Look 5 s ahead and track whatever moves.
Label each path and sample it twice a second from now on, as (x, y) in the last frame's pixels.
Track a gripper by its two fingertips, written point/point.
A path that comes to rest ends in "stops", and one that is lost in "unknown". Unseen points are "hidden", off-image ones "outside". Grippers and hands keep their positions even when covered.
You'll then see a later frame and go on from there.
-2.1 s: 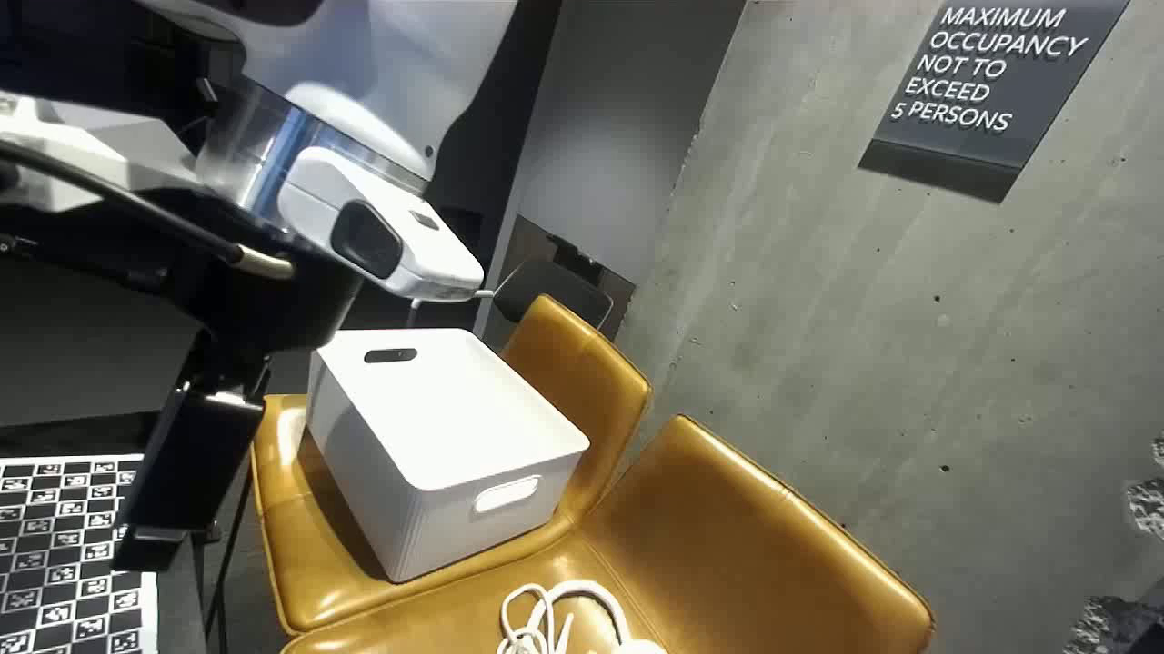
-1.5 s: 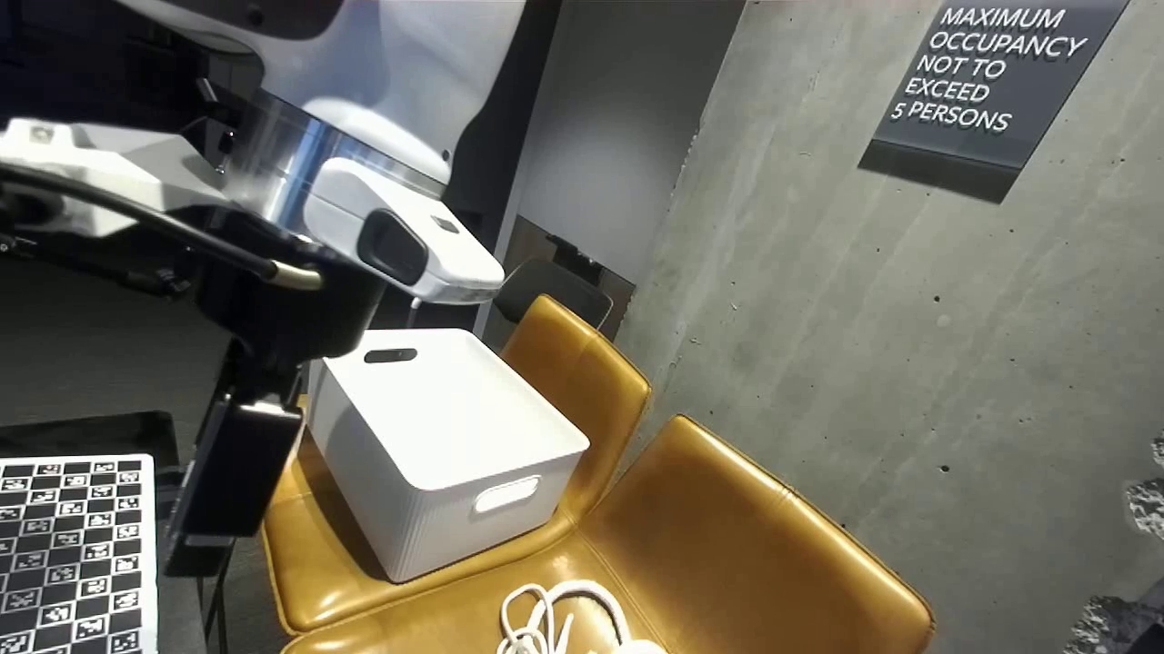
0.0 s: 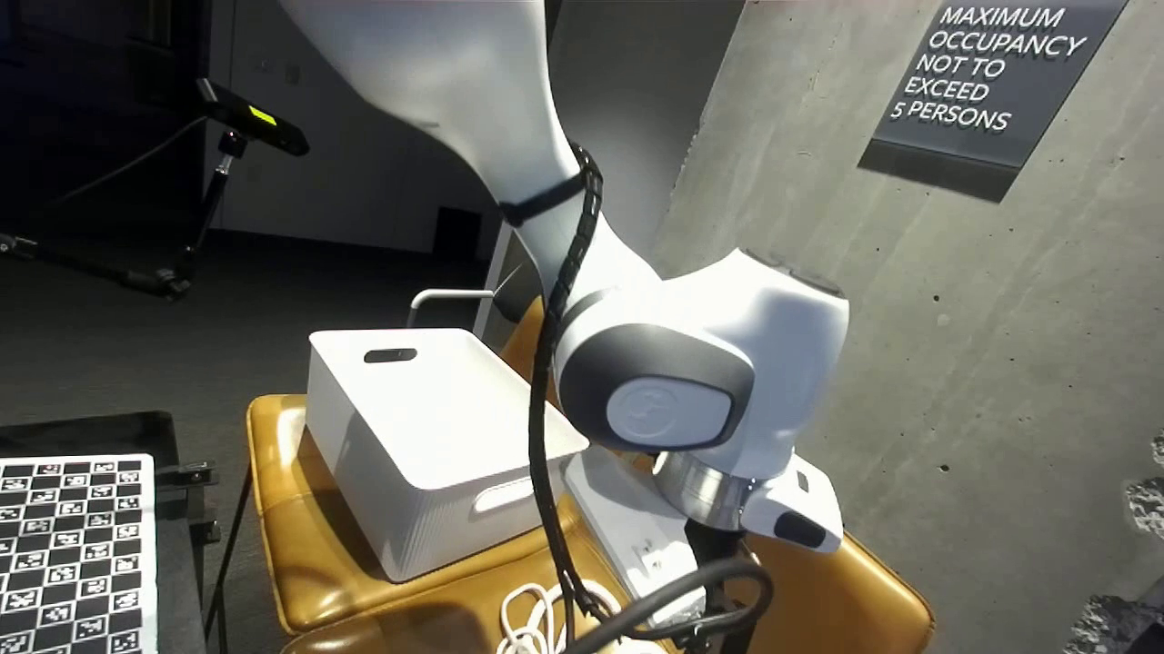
thick white braided rope: (640, 649) hidden hidden hidden hidden (697, 640) (736, 596) (730, 504) (696, 404) (586, 285) (527, 266)
frayed white cord: (535, 625) (535, 625) (535, 625) (535, 625) (535, 625) (535, 626) (538, 629) (563, 632) (582, 634) stops
gripper: outside/(628, 584) outside/(630, 625) outside/(627, 615) outside/(628, 646) outside (708, 621)/(703, 613) (758, 538)/(752, 532) (768, 410)/(761, 406) (715, 253)/(708, 250) (611, 105)/(604, 104) (421, 63)/(415, 62)

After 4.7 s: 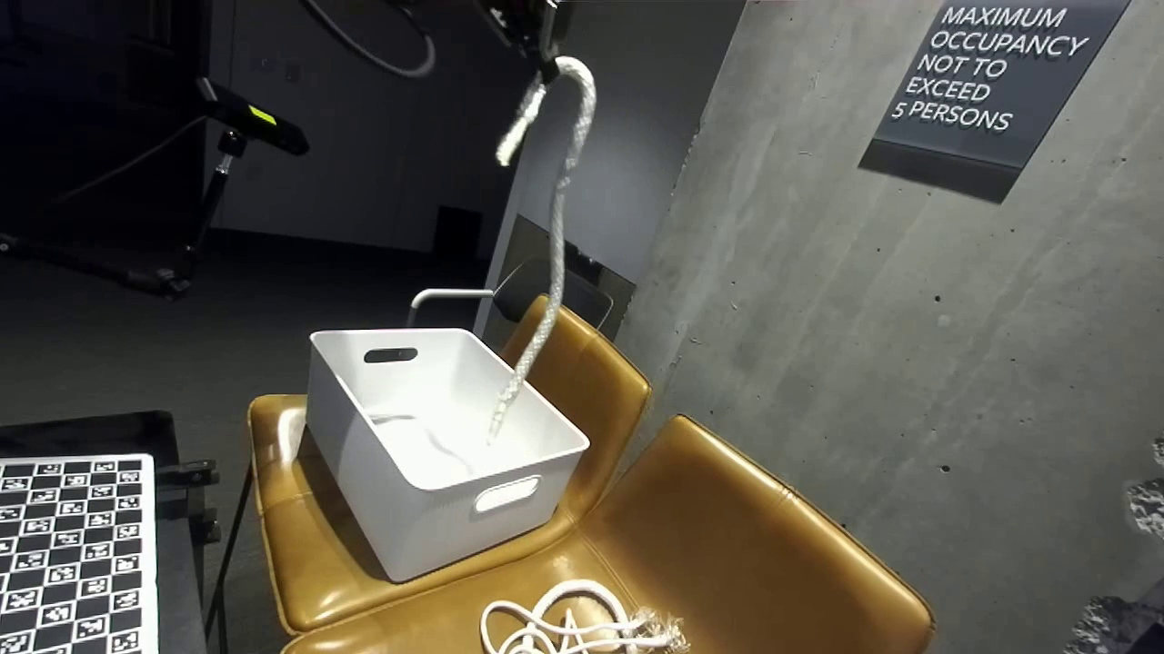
thick white braided rope: (549, 245) (515, 276) (481, 307) (460, 339) (436, 451) stops
gripper: (552, 78)/(546, 77) (390, 90)/(385, 88) (423, 189)/(418, 186) (477, 229)/(473, 226) (487, 276)/(471, 258) (539, 379)/(507, 332) (600, 553)/(562, 478) outside/(583, 594) outside outside outside

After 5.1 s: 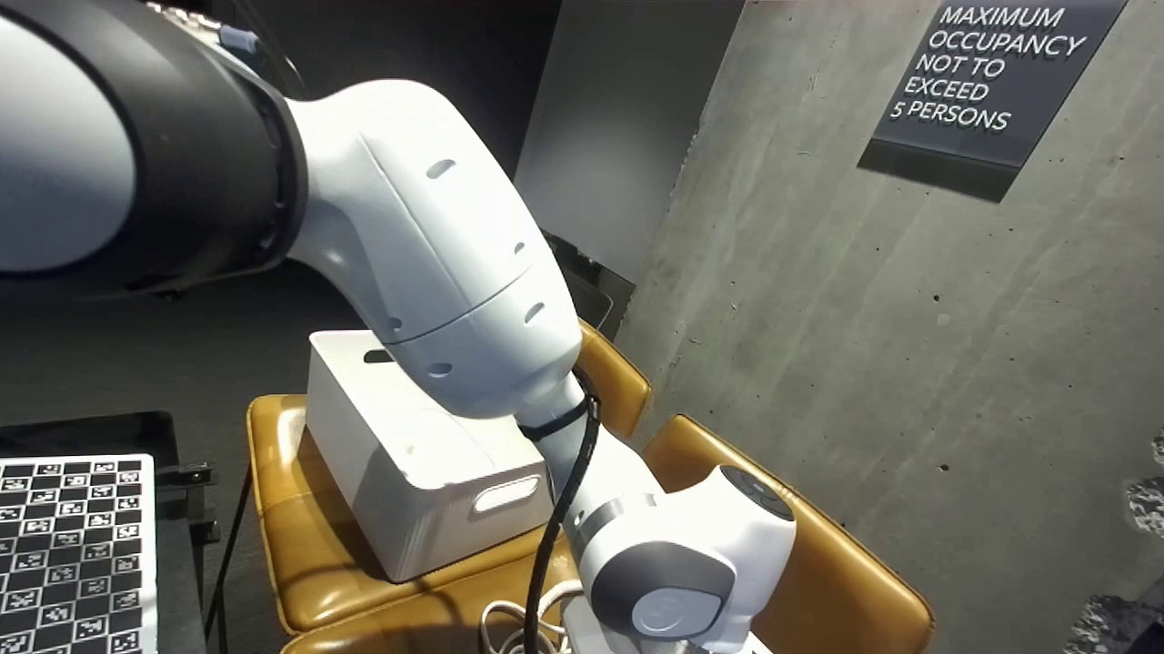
greyish white rope: (580, 618) (580, 618) (584, 625) (610, 603) (637, 581) (602, 601) (589, 568) (607, 457) (606, 367) (576, 309) (546, 251)
frayed white cord: (582, 634) (582, 634) (582, 634) (583, 619) (584, 605) (580, 616) (575, 620) (566, 613) (562, 612) (567, 621) (571, 630)
gripper: outside outside outside outside (687, 546)/(682, 539) (652, 555)/(646, 546) (629, 595)/(625, 586) (647, 403)/(642, 398) (655, 151)/(650, 149) (628, 7)/(623, 7) (588, 95)/(583, 93)

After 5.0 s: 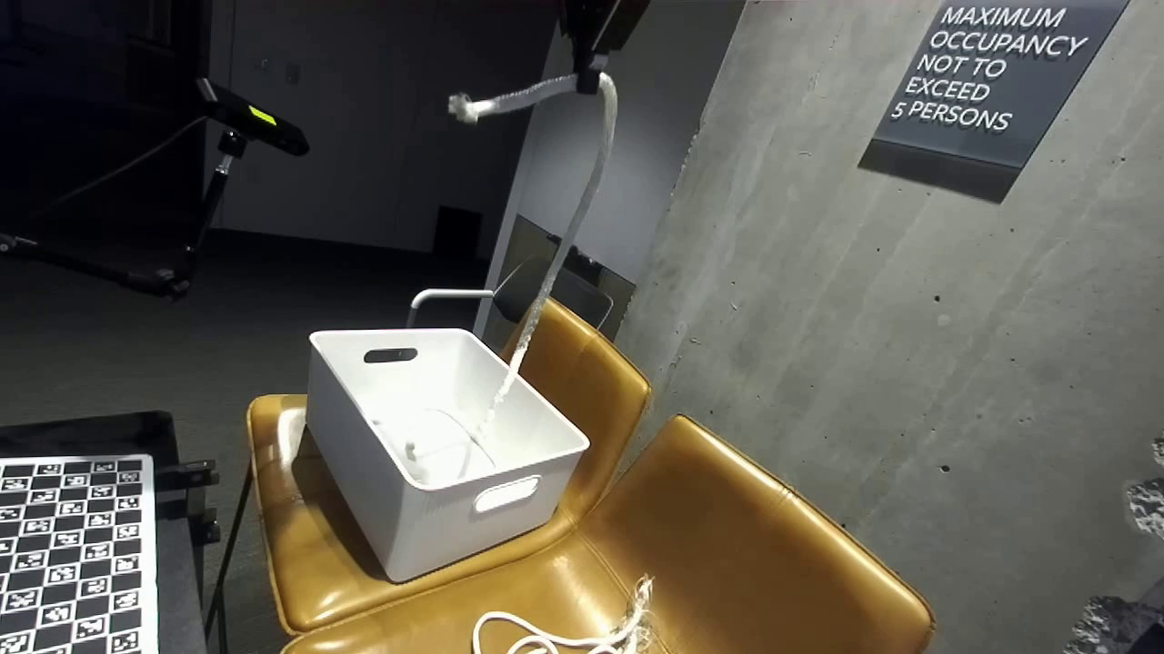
greyish white rope: (546, 251) (523, 289) (500, 327) (473, 387) (446, 447) stops
gripper: (588, 95)/(583, 93) (553, 185)/(549, 183) (534, 235)/(530, 232) (511, 280)/(506, 274) (528, 337)/(506, 311) (586, 461)/(551, 409) (627, 575)/(587, 507) (645, 631)/(604, 559) outside/(614, 623) outside outside

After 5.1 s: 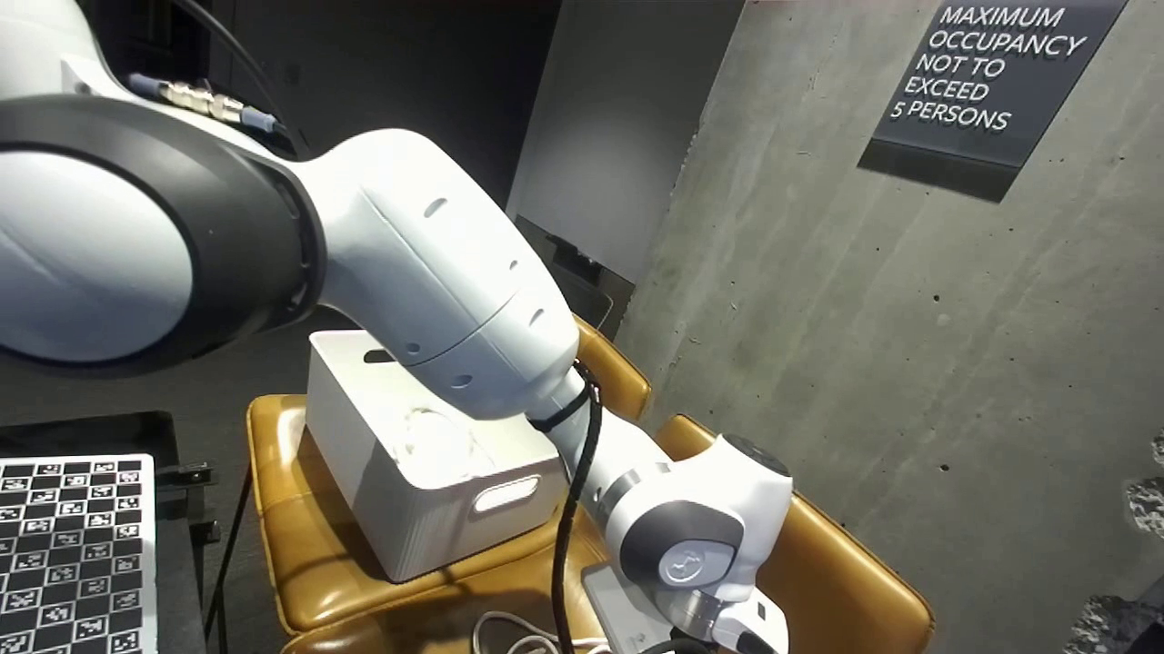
thin knotted white cord: (553, 649) (553, 649) (553, 649) (645, 645) (666, 581) (647, 493) (621, 391) (597, 293) (616, 282) (650, 309) (582, 268)
frayed white cord: (571, 630) (571, 630) (571, 630) (576, 634) (593, 630) (589, 624) (582, 613) (574, 603) (568, 605) stops
gripper: outside outside outside (681, 652)/(680, 650) (712, 484)/(711, 483) (716, 316)/(714, 315) (728, 142)/(726, 141) (676, 12)/(674, 12) (734, 11)/(732, 11) (753, 43)/(751, 42) outside

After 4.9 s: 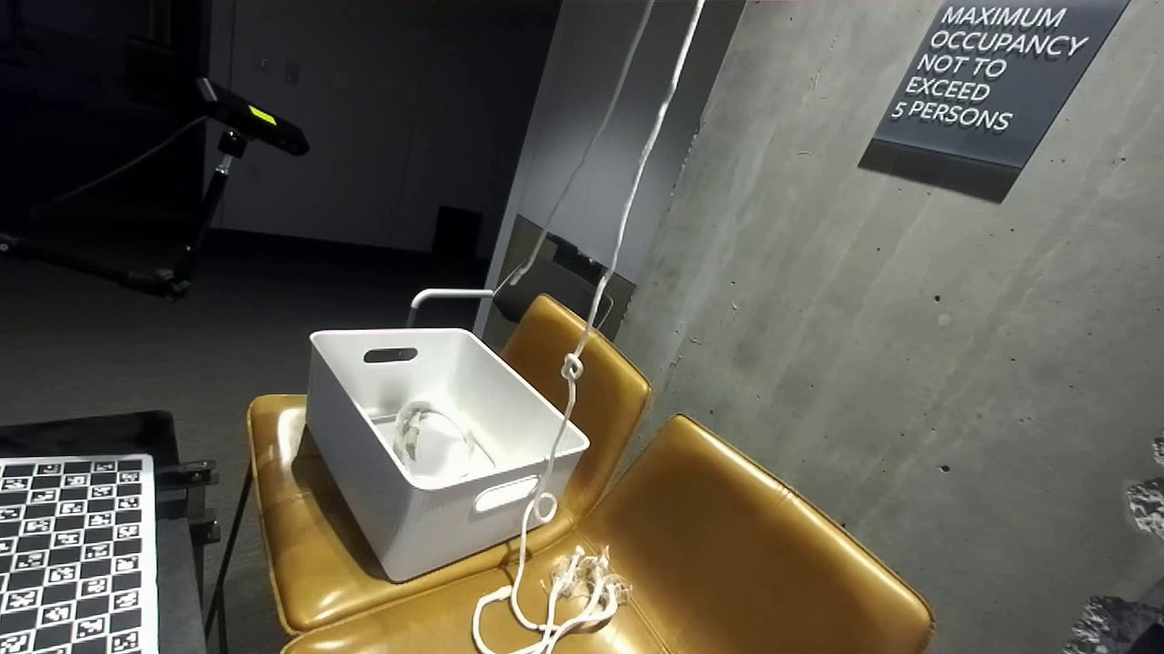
thin knotted white cord: (587, 273) (547, 242) (552, 302) (553, 361) (515, 377) (511, 419) (524, 476) stops
gripper: outside outside (613, 13)/(611, 13) (594, 136)/(593, 135) (516, 162)/(515, 162) (487, 228)/(485, 226) (505, 328)/(483, 310) (598, 435)/(552, 394) (600, 497)/(566, 449) (607, 510)/(592, 459) (592, 499)/(592, 450)

